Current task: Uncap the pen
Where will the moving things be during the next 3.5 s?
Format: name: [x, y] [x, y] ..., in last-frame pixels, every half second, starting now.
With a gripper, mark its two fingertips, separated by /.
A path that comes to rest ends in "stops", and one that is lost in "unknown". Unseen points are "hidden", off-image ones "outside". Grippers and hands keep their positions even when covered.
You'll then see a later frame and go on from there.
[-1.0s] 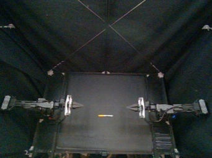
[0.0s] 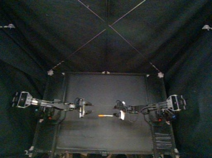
white pen body: [107, 116] [107, 116] [107, 115] [106, 114] [105, 113] [105, 111] [105, 111] [107, 111]
orange pen cap: [101, 115] [101, 115] [101, 115] [100, 114] [99, 113] [98, 111] stops
left gripper: [94, 105]/[94, 111] [95, 105]/[95, 112] [96, 106]/[95, 113] [97, 106]/[96, 113] [97, 107]/[96, 114] [98, 108]/[97, 114] [99, 109]/[98, 113] [97, 110]/[97, 112]
right gripper: [113, 108]/[113, 114] [110, 112]/[110, 117] [109, 114]/[109, 116] [108, 114]/[108, 115] [107, 112]/[107, 113] [107, 111]/[107, 112] [107, 111]/[107, 112] [109, 110]/[109, 112]

